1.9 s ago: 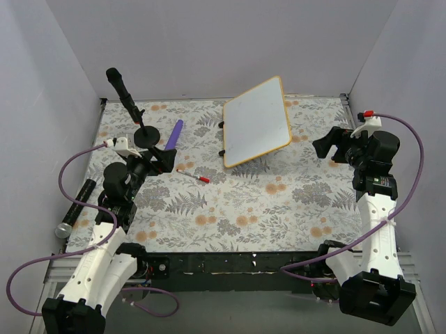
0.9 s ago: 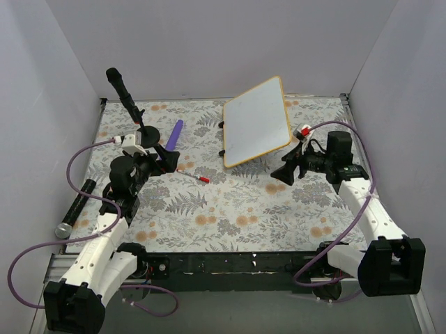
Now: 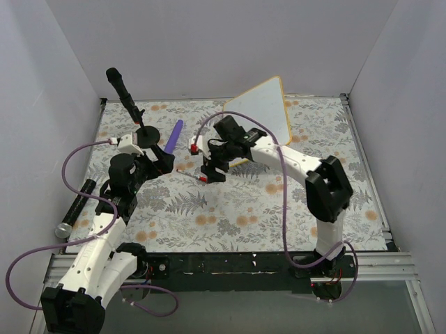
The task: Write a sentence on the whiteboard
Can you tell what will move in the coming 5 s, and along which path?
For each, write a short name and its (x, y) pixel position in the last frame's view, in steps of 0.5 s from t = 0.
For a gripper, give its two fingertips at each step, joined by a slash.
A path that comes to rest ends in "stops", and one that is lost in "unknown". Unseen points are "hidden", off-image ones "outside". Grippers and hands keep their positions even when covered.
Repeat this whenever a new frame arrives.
white marker pen: (192, 175) (192, 175) (192, 176) (204, 188) (212, 184) stops
red marker cap: (204, 180) (204, 180) (205, 179) (220, 191) (227, 189) (232, 187) (233, 188) (233, 188) (229, 187) stops
robot's left gripper: (151, 161)/(172, 155) (131, 162)/(153, 151) (133, 161)/(155, 151) (160, 169)/(174, 159) (191, 175)/(193, 167) (203, 171)/(207, 165) (211, 175)/(216, 172) (217, 179)/(218, 179) (216, 179)/(217, 178) (216, 178)/(216, 177) (217, 182)/(220, 181)
robot's right gripper: (207, 182)/(207, 165) (196, 184)/(198, 171) (200, 178)/(200, 175) (212, 189)/(212, 188) (223, 182)/(223, 181) (222, 183)/(222, 182) (223, 184)/(223, 183) (223, 184)/(223, 183) (225, 193)/(225, 178) (227, 194)/(226, 182) (226, 192)/(226, 190)

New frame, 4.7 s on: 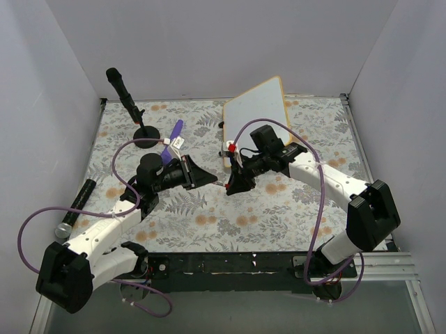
white marker pen: (215, 182) (214, 183) (214, 184) (213, 185) (206, 181) (187, 168) (181, 166) stops
red marker cap: (230, 186) (230, 186) (230, 187) (229, 188) (234, 192) (258, 202) (265, 202) stops
robot's left gripper: (217, 179)/(217, 178) (217, 186)/(220, 185) (217, 186)/(219, 186) (218, 185)/(219, 184) (208, 181)/(209, 181) (189, 170)/(190, 170) (182, 166)/(183, 166) stops
robot's right gripper: (226, 191)/(226, 189) (226, 192)/(226, 190) (226, 193)/(226, 190) (225, 194)/(225, 191) (227, 195)/(227, 192) (257, 211)/(257, 209) (265, 190)/(271, 176) (269, 171)/(280, 166) (267, 160)/(278, 160) (277, 138)/(292, 134) (280, 119)/(295, 117)

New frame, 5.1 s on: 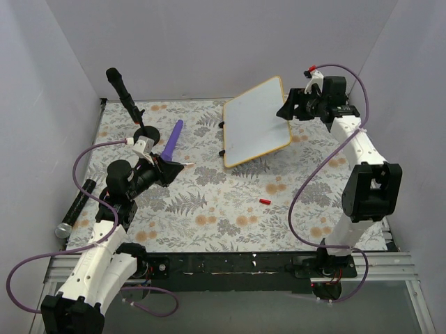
white marker pen: (180, 164) (180, 165) (180, 165) (180, 165) (180, 165) (191, 174) (203, 187) (204, 190) (202, 189) (201, 178) (198, 167)
yellow-framed whiteboard: (256, 122) (256, 122) (255, 122) (256, 120) (265, 105) (271, 123) (274, 158) (270, 177) (263, 190) (261, 189) (261, 186)
robot's left gripper: (181, 165)/(183, 165) (182, 165)/(183, 165) (182, 165)/(183, 165) (182, 165)/(183, 165) (182, 165)/(183, 165) (190, 172)/(191, 173) (204, 190)/(204, 191) (201, 186)/(202, 187) (198, 189)/(199, 190) (201, 180)/(202, 181) (196, 167)/(197, 168)
robot's right gripper: (277, 113)/(292, 112) (273, 114)/(281, 116) (274, 116)/(275, 117) (274, 113)/(274, 113) (284, 98)/(285, 98) (289, 117)/(289, 117) (291, 151)/(291, 151) (278, 173)/(278, 173) (271, 175)/(271, 175) (269, 172)/(269, 172) (268, 170)/(268, 170)

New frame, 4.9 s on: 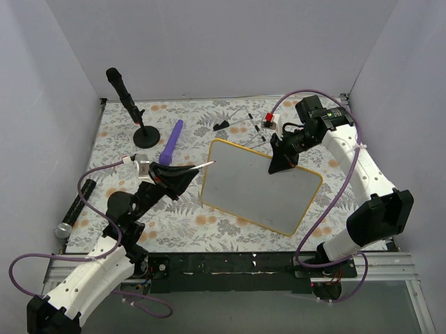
white marker pen: (199, 166) (194, 168) (191, 170) (192, 171) (195, 172) (198, 171) (199, 168) (201, 162) (201, 159) stops
robot's left gripper: (196, 167)/(198, 168) (190, 169)/(191, 170) (188, 170)/(189, 171) (190, 172)/(191, 173) (194, 173)/(195, 174) (196, 172)/(197, 173) (197, 168)/(198, 169) (200, 162)/(201, 163) (201, 159)/(202, 160) stops

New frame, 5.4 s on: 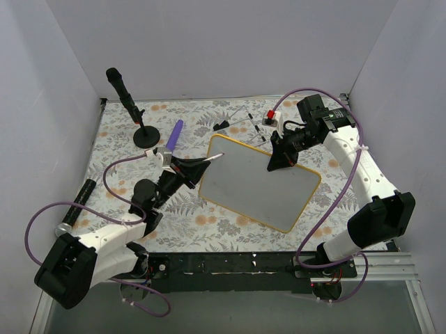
white marker pen: (209, 159) (212, 161) (206, 159) (206, 160) (206, 163) (205, 165) (204, 167) (207, 166) (208, 166) (208, 171) (210, 176)
robot's left gripper: (208, 159)/(209, 160) (211, 160)/(212, 161) (206, 158)/(207, 159) (207, 159)/(208, 160) (204, 165)/(205, 166) (203, 171)/(204, 172) (205, 168)/(206, 169) (208, 165)/(209, 166) (207, 166)/(208, 167) (207, 172)/(208, 173) (211, 176)/(212, 177)

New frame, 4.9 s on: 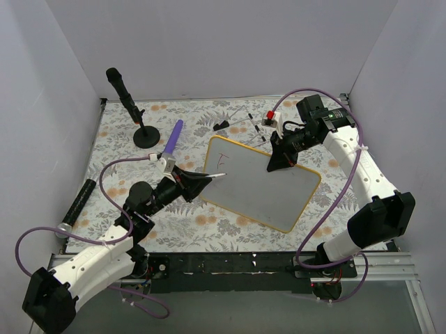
white marker pen: (210, 176) (213, 177) (215, 174) (214, 169) (212, 169) (213, 172) (215, 169) (216, 170) (216, 173) (217, 169) (219, 166)
robot's left gripper: (210, 176)/(211, 177) (213, 177)/(214, 178) (216, 174)/(217, 175) (214, 169)/(216, 169) (211, 169)/(212, 169) (213, 173)/(215, 173) (216, 167)/(217, 168) (216, 168)/(217, 169) (218, 174)/(219, 175) (217, 169)/(218, 170) (220, 164)/(221, 165)

